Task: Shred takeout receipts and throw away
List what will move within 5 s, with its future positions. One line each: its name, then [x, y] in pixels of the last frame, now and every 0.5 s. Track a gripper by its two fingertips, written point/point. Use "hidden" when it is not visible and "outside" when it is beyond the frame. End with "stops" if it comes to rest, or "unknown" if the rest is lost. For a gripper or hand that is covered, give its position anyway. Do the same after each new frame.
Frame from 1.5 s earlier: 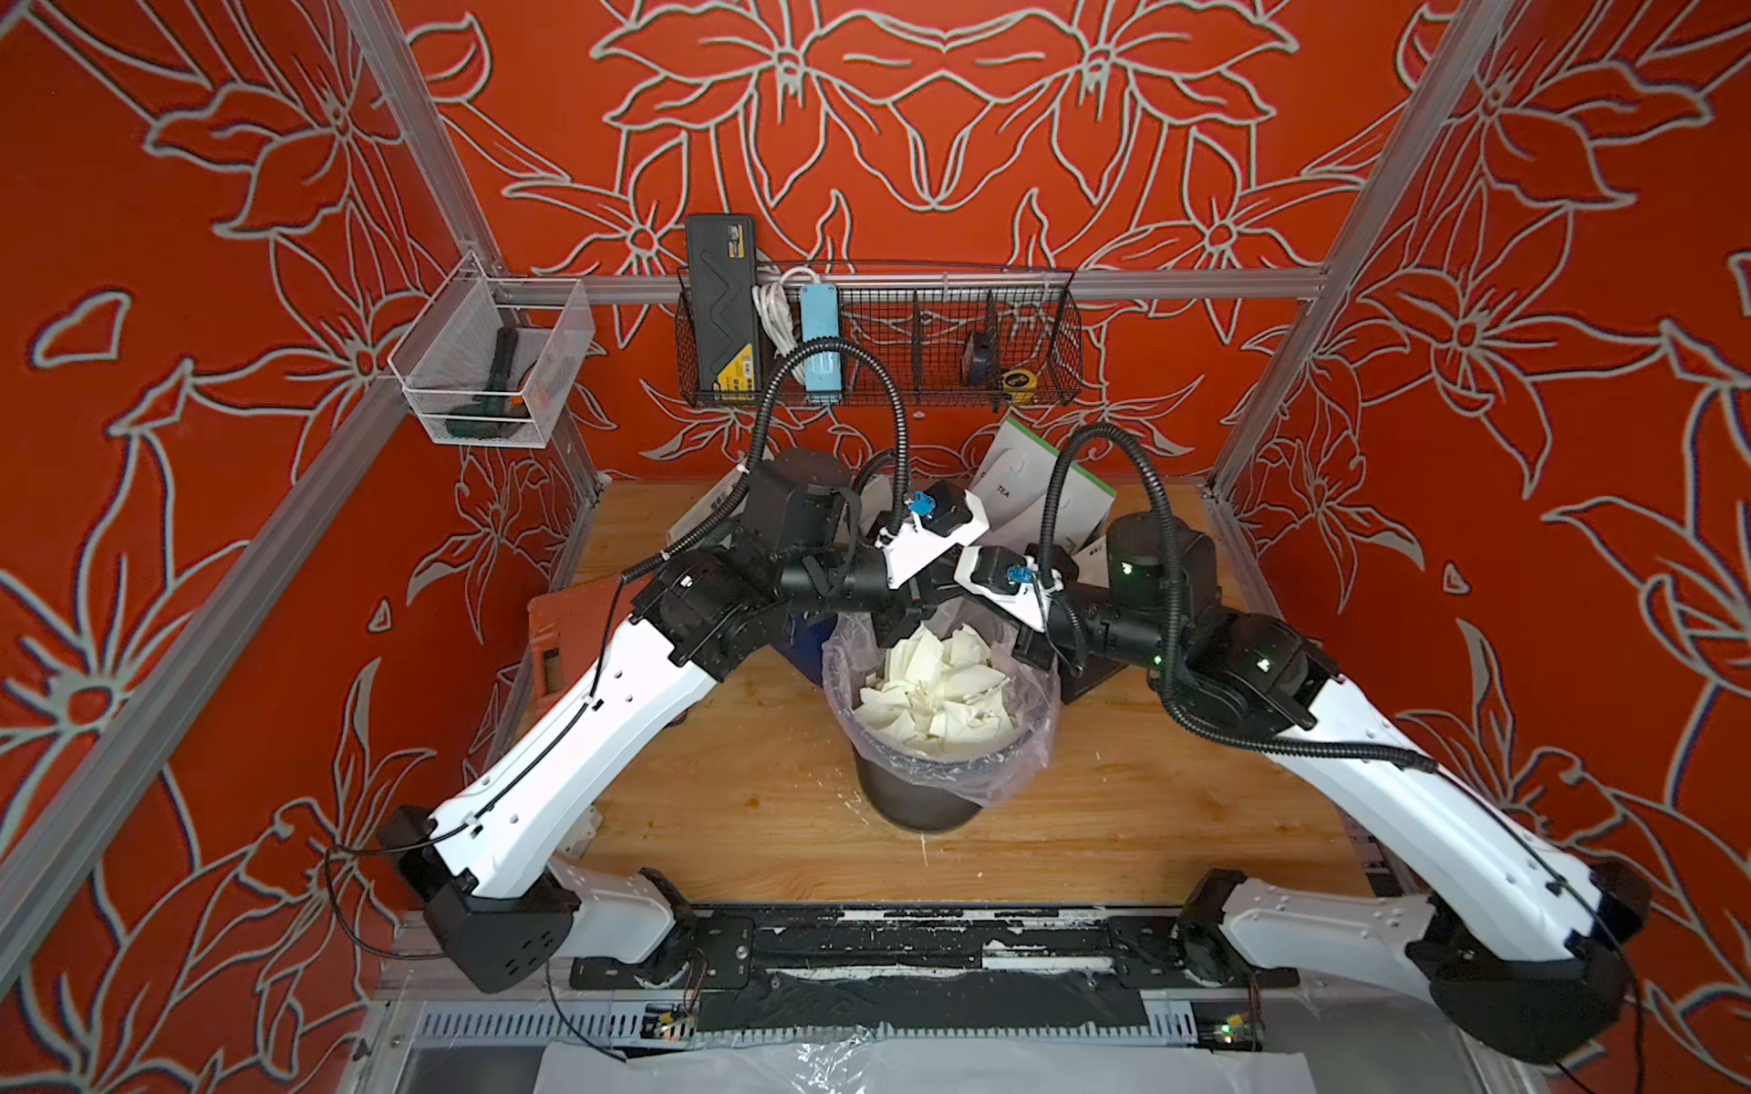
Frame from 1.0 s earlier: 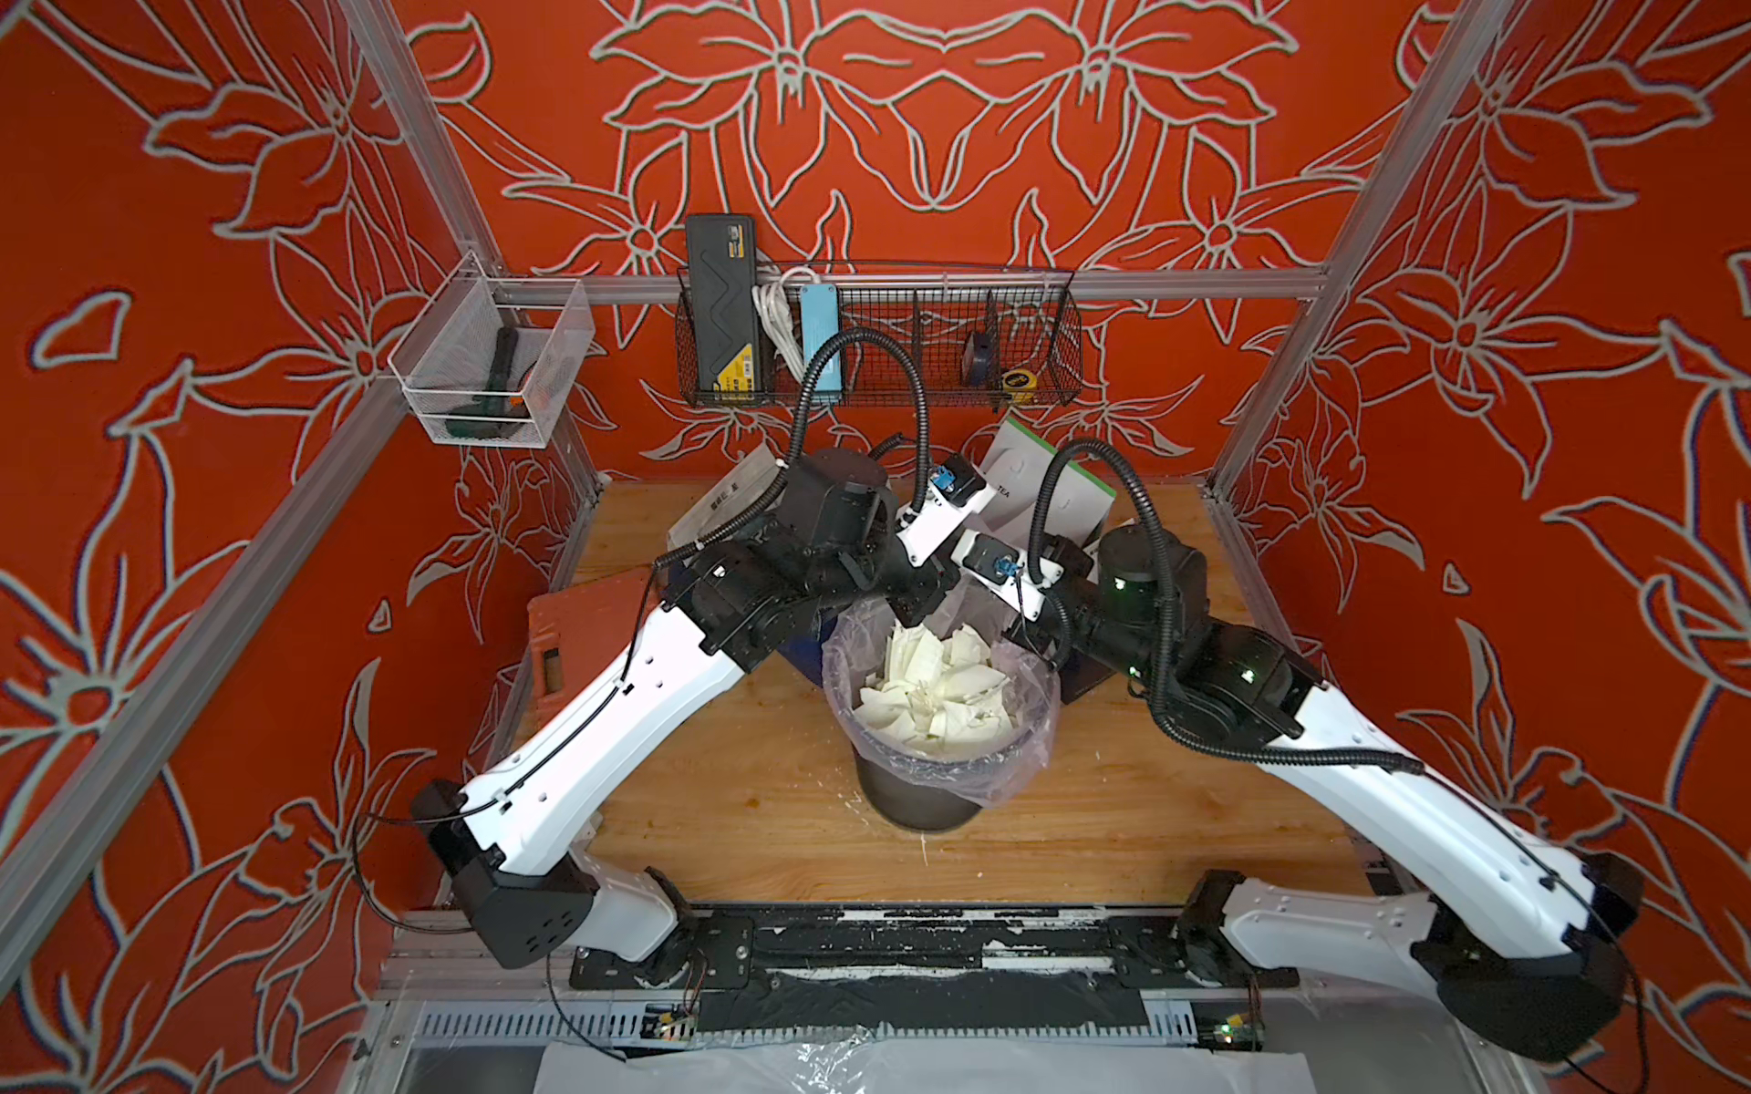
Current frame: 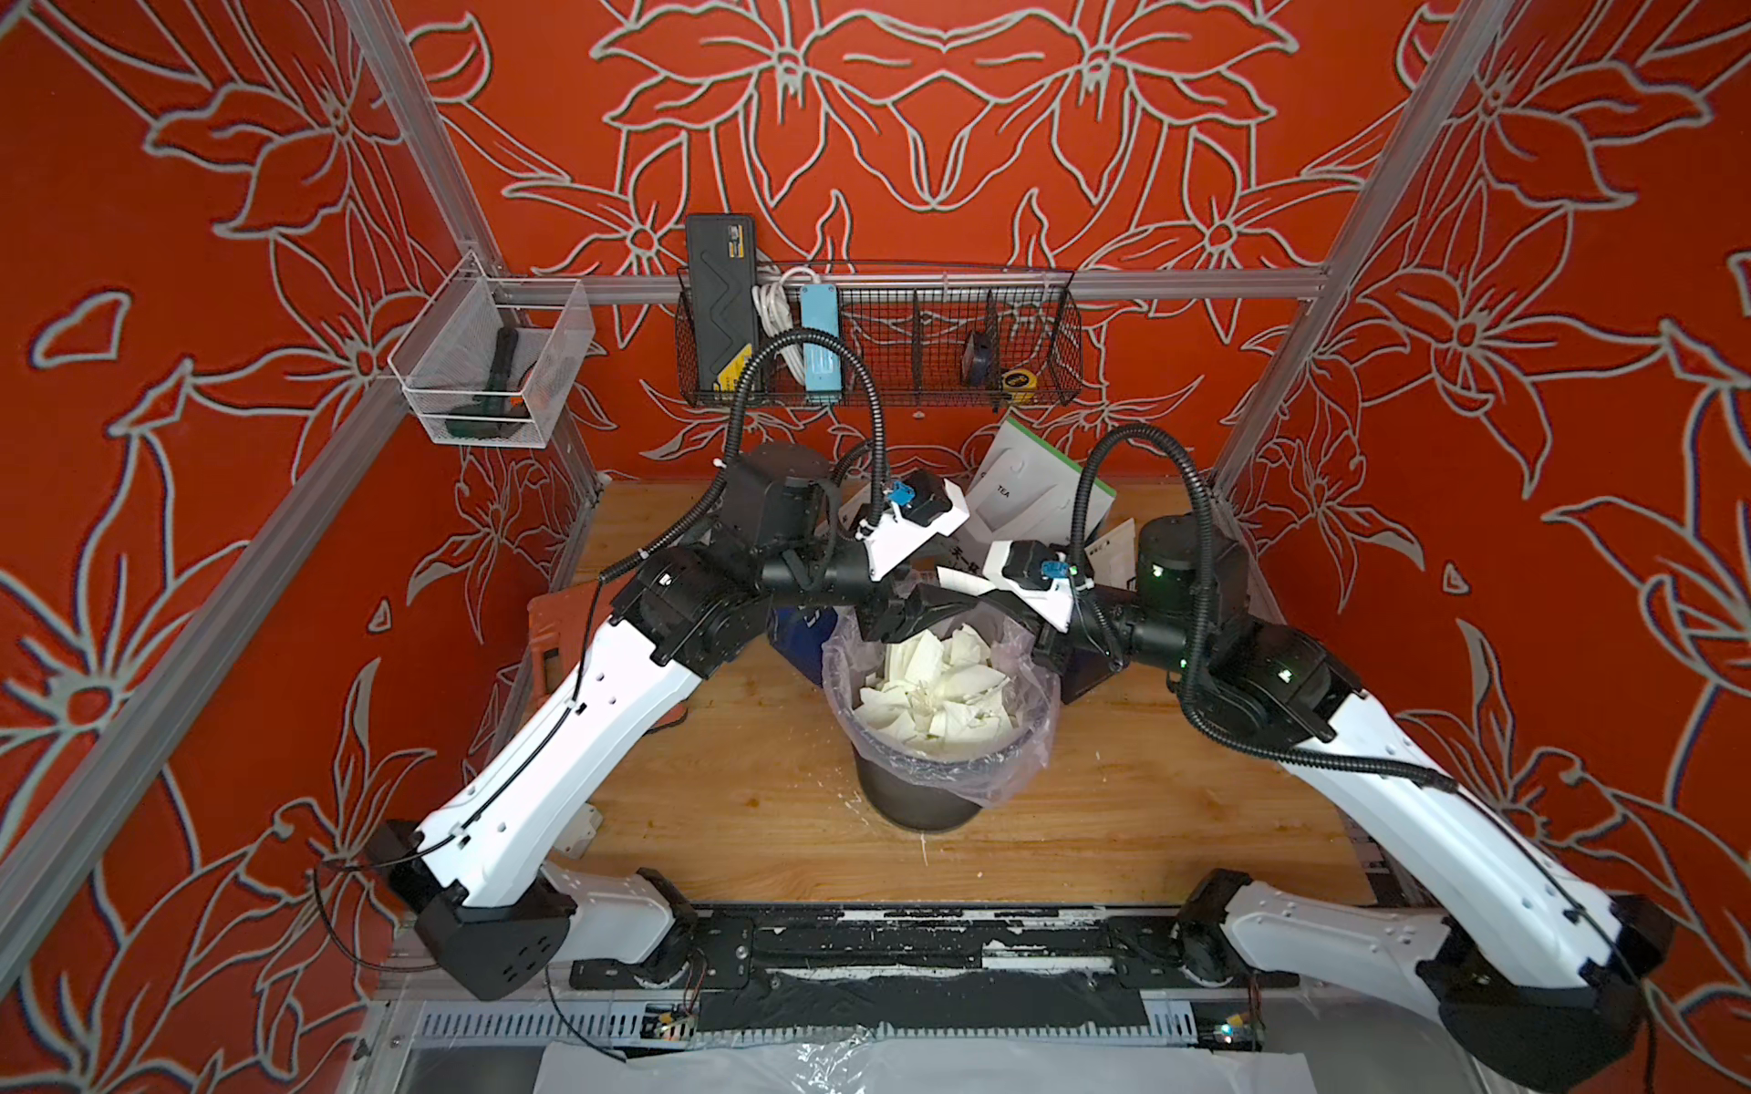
white paper receipt: [963, 583] [968, 575] [973, 567] [975, 560] [971, 556] hidden hidden [988, 566] stops
robot's left gripper: [958, 549]/[975, 601] [977, 580]/[983, 605] [976, 592]/[976, 593] [969, 574]/[970, 575] [968, 594]/[968, 595] [930, 564]/[931, 565] [900, 578]/[909, 591] [949, 601]/[968, 645] [977, 571]/[1000, 616] [987, 563]/[1001, 589] [995, 573]/[996, 574]
robot's right gripper: [968, 589]/[969, 586] [963, 592]/[963, 589] [961, 590]/[962, 587] [968, 572]/[970, 569] [986, 562]/[987, 559] [1019, 555]/[1021, 553] [1011, 550]/[1013, 547] [973, 537]/[973, 537] stops

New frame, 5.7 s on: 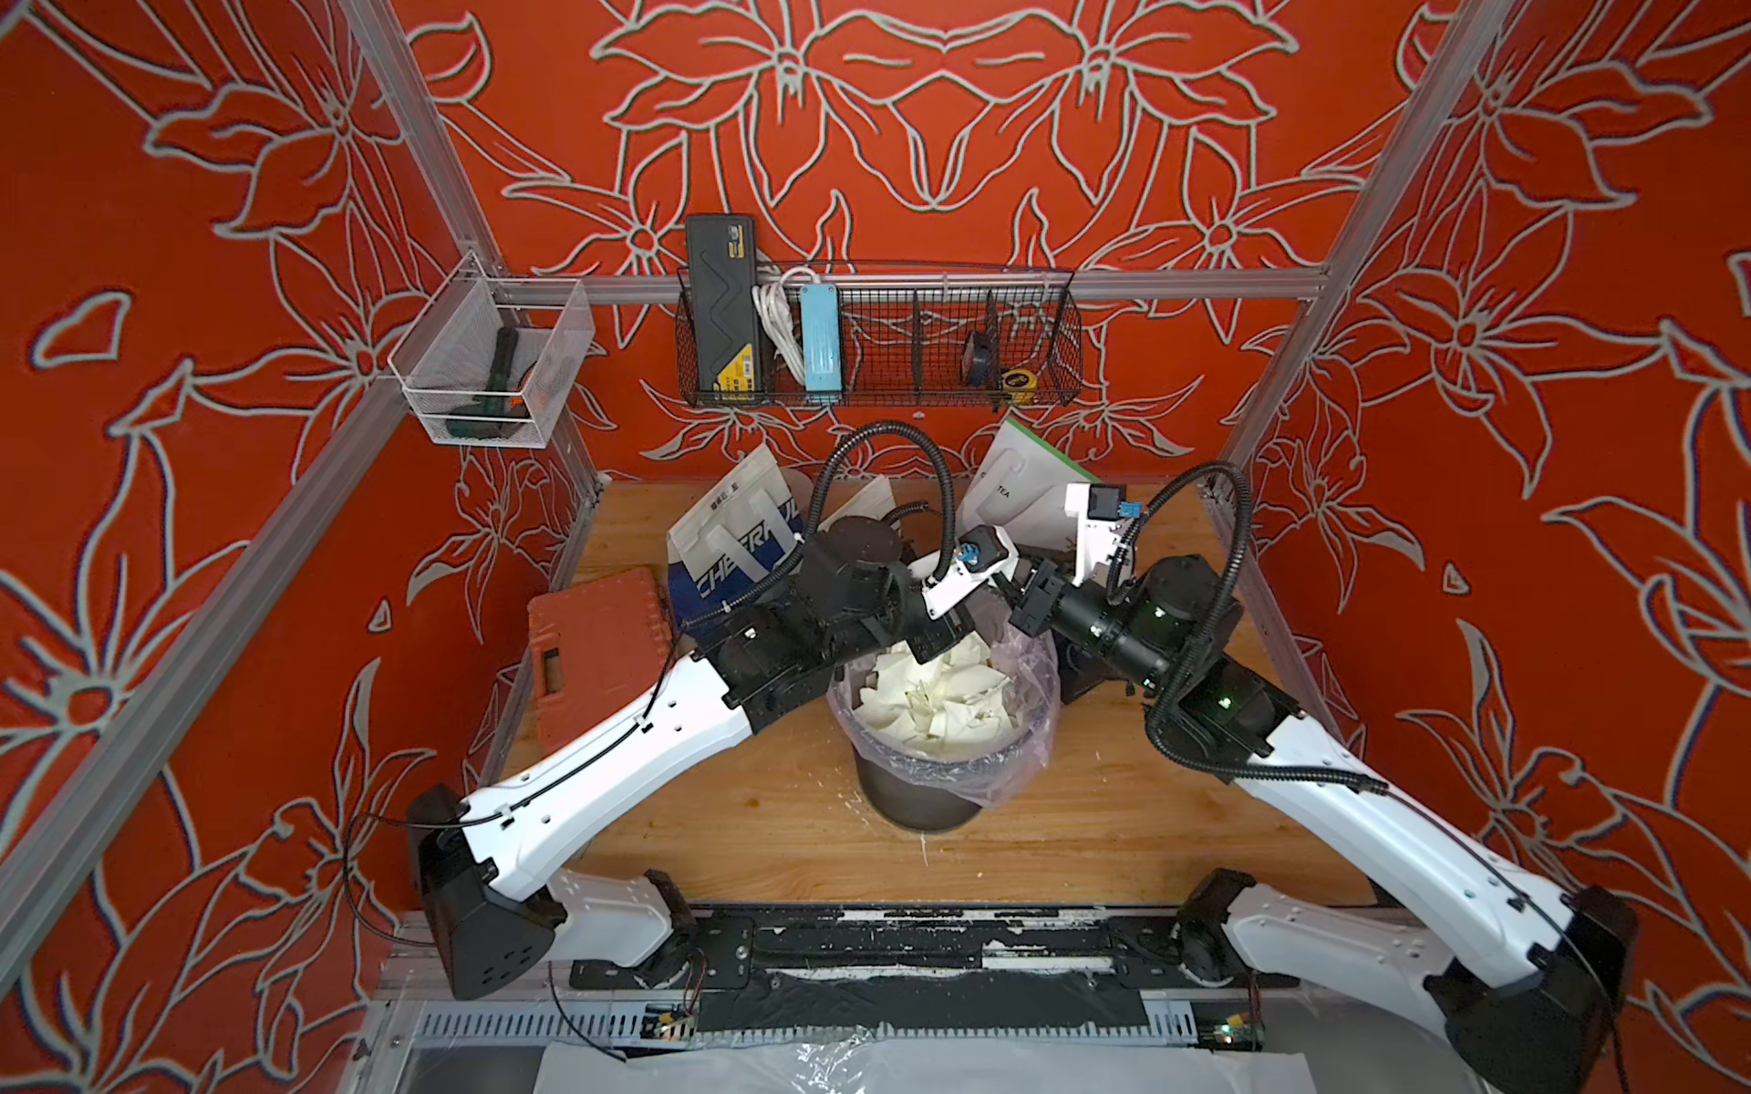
robot's left gripper: [979, 570]/[980, 571] [932, 492]/[940, 502] [972, 568]/[995, 618] [992, 550]/[1014, 593] [1004, 566]/[1005, 568] [997, 564]/[998, 566] [983, 569]/[983, 570] [903, 447]/[904, 448] [943, 625]/[953, 646] [914, 611]/[955, 670] [697, 525]/[772, 523]
robot's right gripper: [977, 549]/[979, 548] [989, 575]/[991, 574] [986, 514]/[986, 514] [985, 506]/[984, 506] [983, 511]/[982, 512] [981, 526]/[981, 527] [990, 548]/[992, 548] [1008, 579]/[1010, 578] [968, 602]/[993, 583] [976, 637]/[1015, 596] [1154, 559]/[1239, 560]

